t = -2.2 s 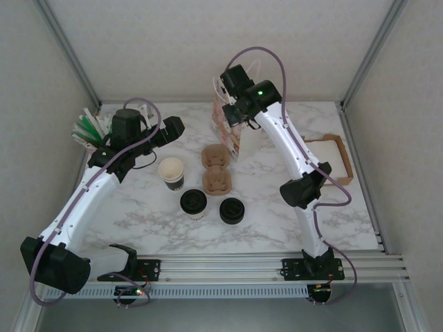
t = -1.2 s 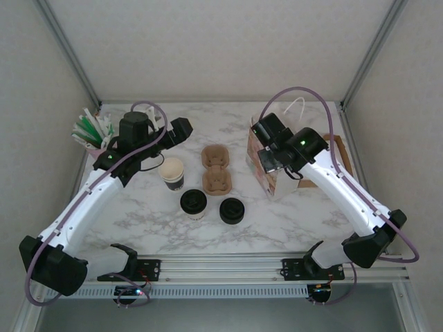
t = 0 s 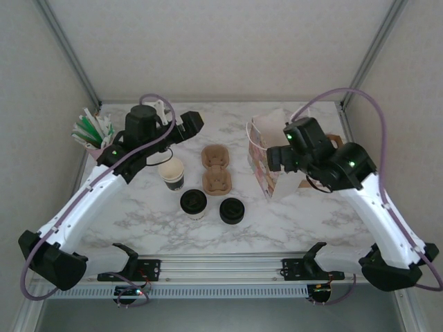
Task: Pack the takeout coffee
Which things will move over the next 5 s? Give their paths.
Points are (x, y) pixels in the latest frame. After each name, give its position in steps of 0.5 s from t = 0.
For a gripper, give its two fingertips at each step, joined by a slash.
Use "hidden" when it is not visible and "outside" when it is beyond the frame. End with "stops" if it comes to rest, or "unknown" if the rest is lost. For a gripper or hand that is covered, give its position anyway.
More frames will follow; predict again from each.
robot's left gripper: (182, 128)/(201, 118) (175, 128)/(195, 118) (155, 147)/(173, 135) (158, 142)/(171, 131) (174, 143)/(183, 136) (185, 147)/(192, 142) (186, 147)/(192, 143) stops
robot's right gripper: (275, 154)/(307, 150) (250, 158)/(278, 153) (202, 165)/(229, 153) (206, 163)/(224, 157) (209, 165)/(222, 163) (210, 167)/(222, 165) (212, 168)/(223, 166) stops

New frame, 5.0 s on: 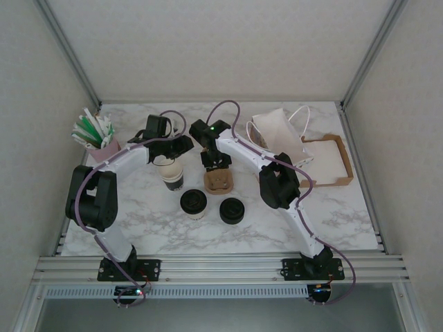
robot's left gripper: (189, 148)/(193, 146) (190, 148)/(193, 145) (192, 138)/(196, 135) (197, 146)/(202, 143) (198, 148)/(204, 143) (198, 149)/(204, 143) (197, 151)/(205, 144) (198, 151)/(205, 144) (198, 152)/(206, 145) (201, 154)/(209, 146) (203, 154)/(211, 146)

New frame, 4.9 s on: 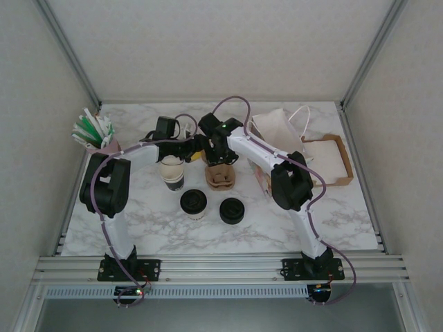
patterned paper bag: (278, 155) (278, 155) (278, 155) (278, 155) (278, 155) (278, 155) (278, 155) (278, 155) (277, 155) (272, 156) (265, 157)
brown pulp cup carrier: (217, 163) (217, 161) (216, 155) (207, 151) (201, 146) (205, 135) (239, 118) (282, 114) (286, 117) (277, 118) (269, 118)
robot's left gripper: (203, 154)/(211, 146) (202, 155)/(211, 146) (194, 142)/(204, 130) (164, 116)/(175, 102) (152, 113)/(162, 98) (153, 116)/(164, 101) (186, 117)/(199, 105) (234, 130)/(248, 124) (247, 135)/(250, 134) (243, 125)/(243, 125) (239, 126)/(239, 126)
robot's right gripper: (214, 164)/(221, 162) (214, 164)/(221, 162) (213, 156)/(221, 155) (208, 154)/(216, 152) (194, 151)/(202, 150) (201, 138)/(207, 136) (240, 121)/(248, 119) (283, 117)/(292, 117) (281, 120)/(290, 121) (272, 120)/(280, 121) (264, 120)/(271, 120)

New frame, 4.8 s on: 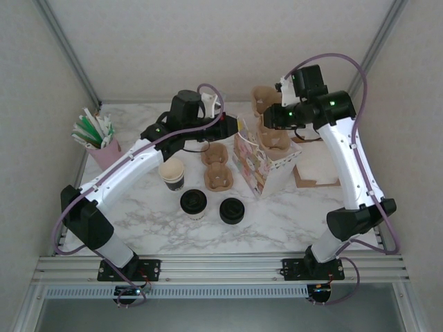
brown pulp cup carrier: (271, 119) (267, 117) (267, 127) (269, 130) (268, 133) (269, 137) (268, 141) (267, 148) (266, 152) (266, 155) hidden
robot's left gripper: (240, 126)/(240, 126) (237, 128)/(237, 128) (232, 128)/(233, 128) (232, 129)/(232, 129) (230, 130)/(230, 130) (230, 130)/(230, 130) (229, 132)/(229, 131) (228, 132)/(228, 132) stops
robot's right gripper: (267, 121)/(274, 121) (263, 119)/(270, 119) (263, 129)/(270, 129) (265, 132)/(272, 132) (265, 136)/(272, 135) (266, 140)/(273, 139) (264, 144)/(271, 142) (265, 150)/(271, 149) (264, 157)/(270, 156) (262, 163)/(268, 162) (261, 169)/(266, 168)

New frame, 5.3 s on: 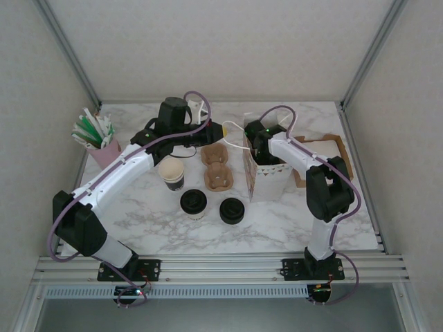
patterned paper bag: (267, 158) (261, 151) (260, 149) (259, 147) (261, 147) stops
robot's left gripper: (225, 132)/(225, 132) (220, 125)/(220, 125) (217, 120)/(217, 120) (217, 119)/(218, 119) (215, 118)/(217, 117) (215, 118)/(218, 117) (212, 119)/(220, 115) (205, 116)/(222, 109) (196, 107)/(214, 100) (186, 102)/(205, 94) (173, 120)/(190, 110)
robot's right gripper: (260, 174)/(266, 173) (255, 166)/(260, 166) (253, 165)/(259, 165) (251, 165)/(262, 164) (251, 153)/(264, 152) (252, 143)/(267, 142) (251, 138)/(267, 138) (251, 131)/(272, 131) (253, 125)/(280, 124) (269, 123)/(298, 124) (283, 139)/(311, 142)

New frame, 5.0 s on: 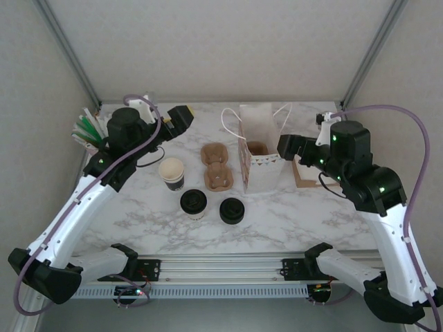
robot's left gripper: (173, 120)/(190, 110) (175, 149)/(191, 137) (166, 151)/(184, 139) (154, 156)/(172, 144) (146, 158)/(159, 144) (137, 165)/(148, 149) stops
robot's right gripper: (283, 139)/(311, 143) (261, 155)/(284, 154) (227, 171)/(245, 163) (205, 183)/(226, 170) (194, 191)/(216, 175) (189, 198)/(207, 184) (183, 202)/(202, 187) (183, 205)/(202, 189) stops

